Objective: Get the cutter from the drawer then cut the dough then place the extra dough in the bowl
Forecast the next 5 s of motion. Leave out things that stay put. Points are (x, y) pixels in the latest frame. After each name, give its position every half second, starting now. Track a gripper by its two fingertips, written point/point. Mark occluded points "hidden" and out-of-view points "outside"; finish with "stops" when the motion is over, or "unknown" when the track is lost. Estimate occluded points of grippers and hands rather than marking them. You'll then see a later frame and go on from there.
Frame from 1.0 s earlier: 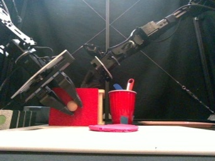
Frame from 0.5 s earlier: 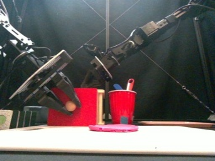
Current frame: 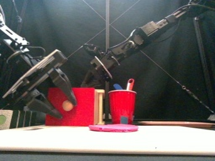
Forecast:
robot's left gripper: (50, 107)/(68, 92) (45, 71)/(56, 50) (51, 50)/(48, 33) (50, 39)/(41, 23) (45, 34)/(31, 18) (40, 26)/(21, 9) (40, 27)/(22, 9) (40, 27)/(22, 10) (39, 30)/(22, 13) (39, 34)/(23, 18) (39, 40)/(24, 24)
robot's right gripper: (84, 90)/(85, 90) (85, 90)/(85, 90) (81, 81)/(81, 81) (77, 73)/(81, 79) (76, 85)/(80, 89) (75, 86)/(79, 90) (72, 85)/(76, 88) (74, 92)/(78, 94) (72, 88)/(74, 90) (75, 75)/(77, 77) (94, 47)/(94, 51)

